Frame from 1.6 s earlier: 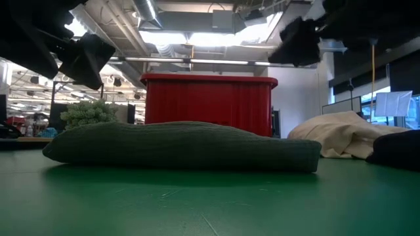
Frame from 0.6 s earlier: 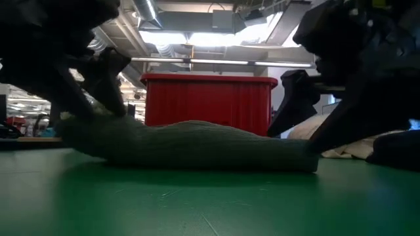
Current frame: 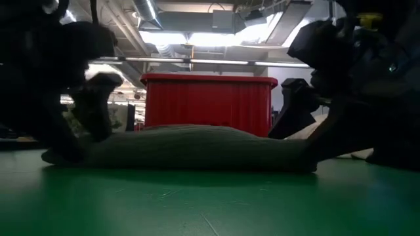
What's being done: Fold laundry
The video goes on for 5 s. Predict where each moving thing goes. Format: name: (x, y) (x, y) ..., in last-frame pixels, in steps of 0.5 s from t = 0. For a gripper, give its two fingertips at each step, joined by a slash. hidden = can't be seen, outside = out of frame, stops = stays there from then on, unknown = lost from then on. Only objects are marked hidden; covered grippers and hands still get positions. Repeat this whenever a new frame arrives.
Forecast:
green garment: (180, 149) (190, 126) (200, 104) (189, 81) (166, 93) (166, 121) (169, 131) (168, 132) stops
left gripper: (79, 160)/(104, 140) outside outside outside outside (94, 92)/(101, 89) (106, 115)/(113, 111) (117, 105)/(123, 98) (129, 94)/(133, 85) (137, 93)/(144, 92) (135, 119)/(140, 116)
right gripper: (297, 164)/(269, 138) (338, 132)/(317, 108) (380, 101)/(365, 78) (358, 48)/(352, 35) (269, 58)/(265, 50) (240, 107)/(237, 101) (230, 122)/(225, 116) (230, 126)/(223, 120) (230, 130)/(222, 124) (227, 127)/(219, 122) (216, 108)/(212, 104)

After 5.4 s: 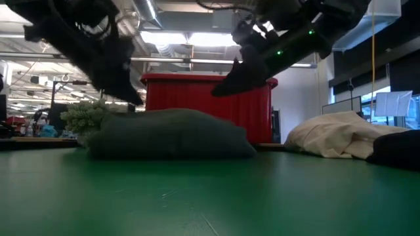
green garment: (167, 134) (167, 134) (165, 138) (165, 136) (165, 136) (165, 136) (165, 136) (167, 136) (157, 137) (157, 135) (167, 110)
left gripper: (138, 105)/(143, 103) (140, 114)/(146, 111) (108, 139)/(125, 136) (92, 118)/(108, 115) (130, 103)/(142, 100) (140, 119)/(152, 114) (151, 134)/(163, 128) (152, 136)/(164, 130) (150, 135)/(161, 130) (148, 135)/(158, 131) (151, 82)/(161, 79)
right gripper: (215, 96)/(211, 92) (211, 122)/(206, 117) (226, 144)/(217, 136) (255, 126)/(247, 113) (257, 79)/(253, 73) (265, 112)/(247, 88) (274, 146)/(242, 103) (266, 159)/(246, 109) (256, 148)/(238, 105) (253, 136)/(248, 123) (253, 105)/(248, 92)

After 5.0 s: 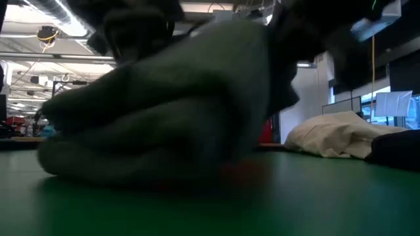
green garment: (167, 110) (318, 88) (402, 121) (403, 136) (402, 143) (402, 143) (403, 141) (404, 140) stops
left gripper: (151, 82)/(161, 79) (175, 81)/(197, 72) (202, 77)/(207, 72) (201, 74)/(206, 70) (198, 72)/(203, 68) (197, 72)/(202, 67) (192, 71)/(197, 66) (186, 70)/(191, 65) (185, 60)/(190, 55) (184, 48)/(190, 42) (185, 38)/(191, 33)

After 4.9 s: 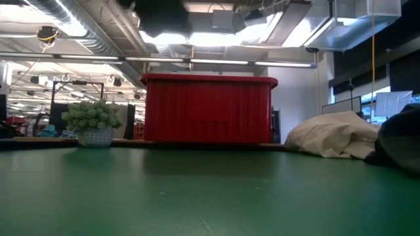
red plastic bin: (209, 108) (209, 108) (209, 108) (209, 108) (209, 108) (209, 108) (207, 109) (206, 109) (217, 109) (230, 109) (231, 108)
beige garment: (345, 135) (345, 135) (345, 135) (345, 135) (345, 135) (345, 135) (345, 135) (345, 135) (346, 135) (351, 134) (354, 134)
left gripper: (184, 38)/(190, 33) (190, 38)/(196, 32) (197, 37)/(202, 32) (191, 52)/(196, 48) (185, 67)/(190, 64) (178, 82)/(184, 78) (174, 93)/(177, 84) (169, 100)/(171, 90) (172, 100)/(173, 90) (175, 98)/(175, 88) (173, 93)/(173, 83)
right gripper: outside outside (280, 37)/(283, 26) (264, 30)/(264, 22) (259, 45)/(256, 38) (252, 56)/(248, 50) (249, 55)/(246, 48) (249, 54)/(245, 48) (241, 47)/(237, 42) (234, 59)/(229, 56) (235, 79)/(228, 73)

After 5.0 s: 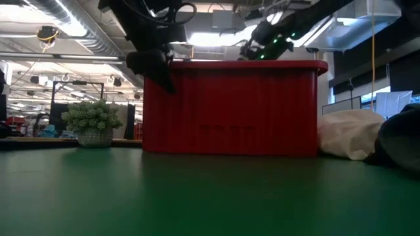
red plastic bin: (231, 108) (233, 106) (233, 106) (233, 107) (231, 109) (220, 110) (197, 108) (200, 108) hidden hidden (200, 105)
dark gray shorts: hidden hidden hidden (234, 49) (249, 39) (259, 29) (328, 75) (236, 77) (220, 78) (241, 84) (241, 91)
left gripper: (173, 93)/(173, 83) (173, 91)/(173, 81) (172, 92)/(172, 82) (175, 93)/(175, 83) (182, 94)/(182, 85) (184, 92)/(186, 84) (175, 90)/(178, 83) (168, 80)/(173, 73) (164, 75)/(171, 69) (166, 59)/(174, 52) (167, 43)/(177, 36)
right gripper: (235, 79)/(228, 73) (230, 95)/(223, 90) (227, 78)/(222, 74) outside outside outside outside outside outside outside outside

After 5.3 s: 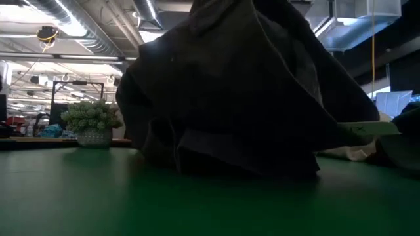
dark gray shorts: (240, 95) (235, 97) (233, 96) (231, 96) (230, 95) (230, 97) (225, 95) (196, 90) (170, 98) stops
left gripper: outside outside outside outside (174, 65)/(188, 51) (175, 69)/(189, 58) (178, 37)/(184, 31) outside outside outside outside
right gripper: outside outside outside outside outside outside outside (270, 24)/(257, 16) (300, 62)/(286, 63) (315, 127)/(301, 122) (316, 146)/(307, 142)

